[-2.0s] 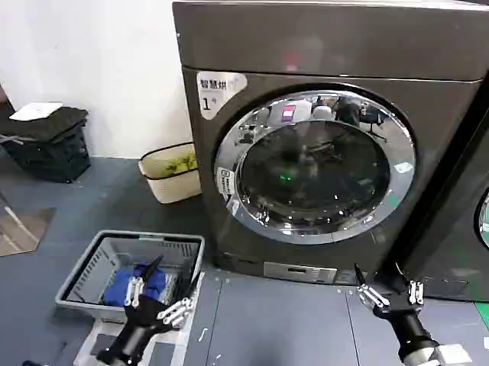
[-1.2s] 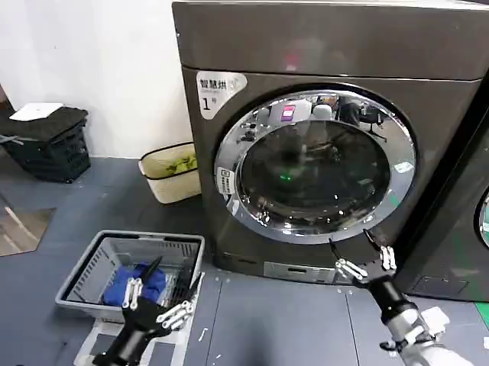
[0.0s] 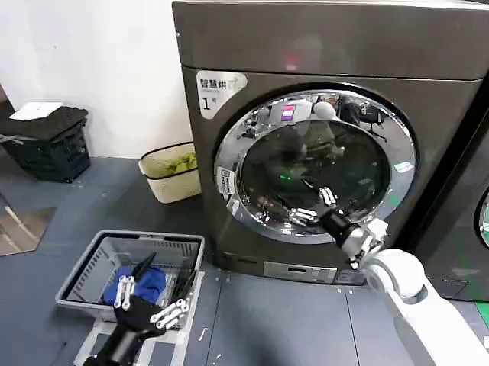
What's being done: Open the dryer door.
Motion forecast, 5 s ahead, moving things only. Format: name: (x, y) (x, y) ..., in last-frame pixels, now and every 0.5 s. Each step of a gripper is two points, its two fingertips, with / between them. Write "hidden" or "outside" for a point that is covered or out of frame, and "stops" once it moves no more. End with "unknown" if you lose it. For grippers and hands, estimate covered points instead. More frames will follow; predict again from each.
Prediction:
round dryer door with chrome rim: (315, 166) (315, 166) (315, 166) (315, 166) (315, 166) (315, 166) (312, 169) (311, 176) (314, 187) (318, 198) (322, 206)
left gripper: (156, 252)/(196, 271) (154, 252)/(194, 271) (153, 252)/(192, 271) (152, 252)/(191, 271) (150, 253)/(189, 271) (148, 255)/(189, 272) (141, 246)/(183, 262) (133, 237)/(175, 252) (129, 228)/(170, 242) (145, 214)/(180, 230) (171, 197)/(199, 216)
right gripper: (276, 196)/(302, 179) (262, 194)/(287, 176) (247, 192)/(271, 173) (236, 192)/(259, 173) (225, 193)/(248, 174) (213, 192)/(236, 174) (205, 208)/(229, 185) (211, 228)/(234, 198) (228, 253)/(240, 218) (258, 272)/(257, 232) (291, 287)/(280, 239)

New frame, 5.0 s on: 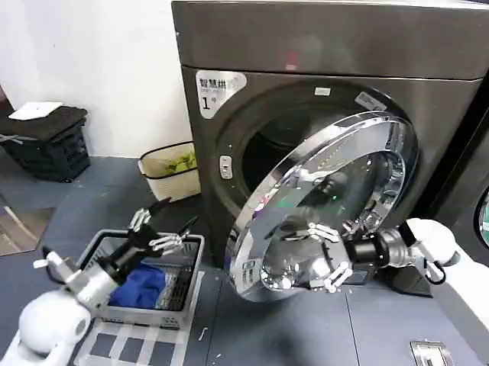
round dryer door with chrome rim: (322, 206) (325, 209) (329, 213) (368, 244) (427, 260) (468, 259) (483, 247) (483, 239) stops
left gripper: (171, 197)/(199, 216) (204, 185)/(230, 205) (264, 189)/(271, 230) (317, 210)/(331, 250) (369, 223)/(383, 263) (413, 218)/(439, 258) (411, 215)/(437, 252) (400, 219)/(426, 252) (360, 226)/(393, 257) (246, 241)/(281, 261) (151, 247)/(192, 259)
right gripper: (291, 287)/(280, 239) (339, 295)/(334, 246) (417, 334)/(426, 278) outside outside outside outside outside outside outside outside

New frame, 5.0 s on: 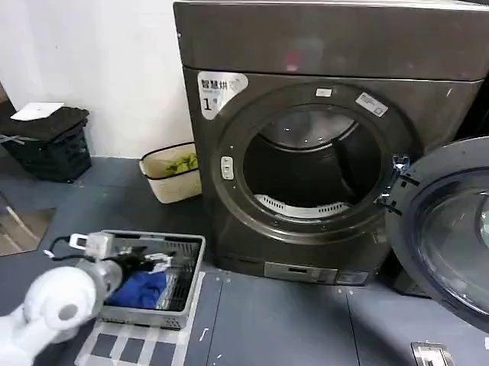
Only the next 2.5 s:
left gripper: (151, 247)/(192, 259) (131, 249)/(160, 242) (113, 247)/(141, 236) (96, 265)/(126, 251) stops

